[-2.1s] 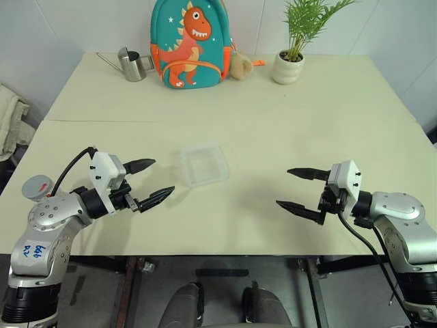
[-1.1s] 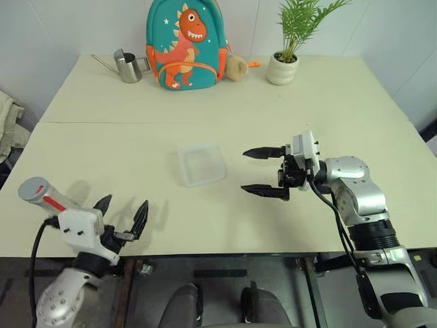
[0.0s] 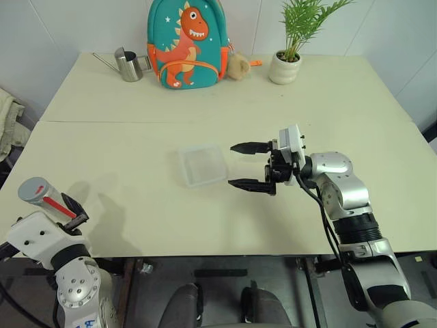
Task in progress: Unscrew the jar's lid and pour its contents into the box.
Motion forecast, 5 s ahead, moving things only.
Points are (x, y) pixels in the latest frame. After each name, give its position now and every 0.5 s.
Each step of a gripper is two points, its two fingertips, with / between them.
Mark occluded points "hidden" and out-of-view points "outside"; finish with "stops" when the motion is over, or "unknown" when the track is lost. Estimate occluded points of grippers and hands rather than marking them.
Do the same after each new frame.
silver jar with red stripe: (52, 202) (51, 201) (49, 202) (48, 199) (50, 178) (171, 169) (195, 174) (198, 173) (201, 173) (207, 181) (200, 180)
gray lid with red arrow: (34, 190) (33, 188) (31, 191) (29, 188) (33, 165) (165, 150) (192, 156) (196, 155) (198, 155) (205, 162) (198, 160)
left gripper: (29, 204)/(61, 193) (32, 196)/(67, 181) (21, 199)/(53, 181) (30, 194)/(55, 181) (31, 172)/(56, 161) (169, 152)/(186, 164) (194, 157)/(207, 173) (196, 156)/(209, 173) (200, 157)/(213, 174) (210, 163)/(223, 184) (203, 162)/(215, 182)
right gripper: (230, 148)/(227, 181) (227, 145)/(225, 180) (227, 145)/(225, 179) (228, 147)/(225, 180) (230, 148)/(225, 179) (218, 130)/(210, 163) (197, 132)/(186, 165) (191, 137)/(181, 164) (189, 142)/(184, 165) (189, 149)/(196, 178) (185, 140)/(199, 178)

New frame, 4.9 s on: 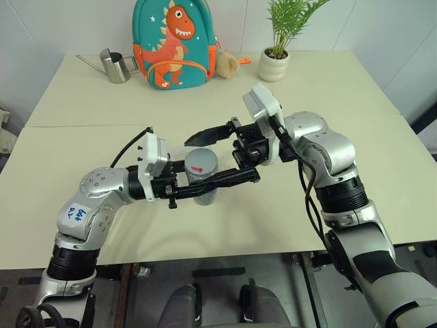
silver jar with red stripe: (203, 182) (186, 172) (192, 172) (193, 171) (193, 171) (193, 174) (194, 174) (195, 172) (193, 173) stops
gray lid with red arrow: (201, 163) (183, 151) (189, 152) (191, 151) (190, 151) (189, 155) (191, 154) (192, 151) (190, 153) stops
left gripper: (207, 164)/(218, 185) (189, 154)/(203, 170) (193, 154)/(207, 172) (194, 154)/(209, 171) (194, 154)/(209, 170) (195, 157)/(209, 174) (196, 156)/(210, 174) (196, 154)/(210, 171) (195, 156)/(210, 173) stops
right gripper: (184, 144)/(201, 182) (188, 122)/(194, 165) (175, 126)/(174, 165) (178, 126)/(177, 164) (193, 118)/(194, 154) (208, 102)/(209, 139) (171, 128)/(169, 167) (175, 127)/(174, 164) (201, 125)/(200, 160) (208, 125)/(208, 158) (176, 127)/(176, 165)

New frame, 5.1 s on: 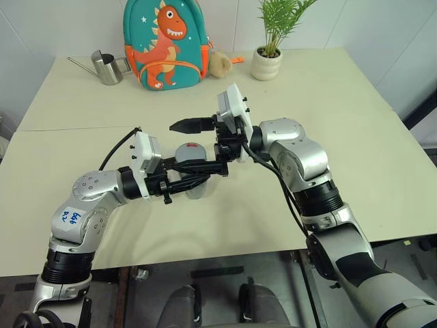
silver jar with red stripe: (193, 176) (193, 174) (192, 173) (192, 174) (194, 174) (191, 172) (184, 166) (177, 161) (158, 145) (157, 134) (166, 122)
gray lid with red arrow: (190, 155) (190, 154) (189, 153) (190, 154) (191, 155) (207, 154) (248, 153) (270, 158) (270, 158) (275, 160) (275, 160)
left gripper: (195, 158)/(210, 176) (195, 156)/(210, 173) (194, 156)/(208, 173) (194, 157)/(209, 173) (196, 157)/(211, 174) (193, 156)/(208, 172) (185, 152)/(202, 167) (178, 148)/(195, 162) (158, 133)/(176, 145) (158, 126)/(173, 135) (170, 127)/(183, 116)
right gripper: (169, 128)/(170, 167) (179, 128)/(181, 165) (199, 126)/(203, 160) (189, 125)/(193, 161) (175, 136)/(178, 167) (195, 141)/(194, 161) (242, 142)/(235, 154) (268, 143)/(255, 156) (251, 138)/(244, 165) (246, 148)/(240, 176) (248, 150)/(239, 176)

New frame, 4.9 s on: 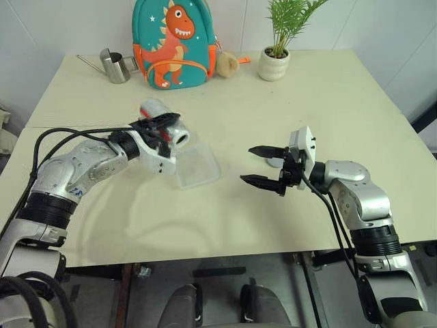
silver jar with red stripe: (165, 122) (173, 120) (167, 119) (141, 124) (138, 125) (159, 104) (167, 113) (136, 122) (77, 135) (59, 156) (58, 159)
left gripper: (167, 126)/(181, 115) (179, 131)/(192, 120) (170, 127)/(185, 117) (135, 117)/(157, 119) (129, 114)/(152, 125) (165, 110)/(179, 101) (174, 125)/(187, 114) (137, 111)/(151, 124) (63, 128)/(88, 125) (46, 149)/(69, 144) (40, 166)/(74, 163)

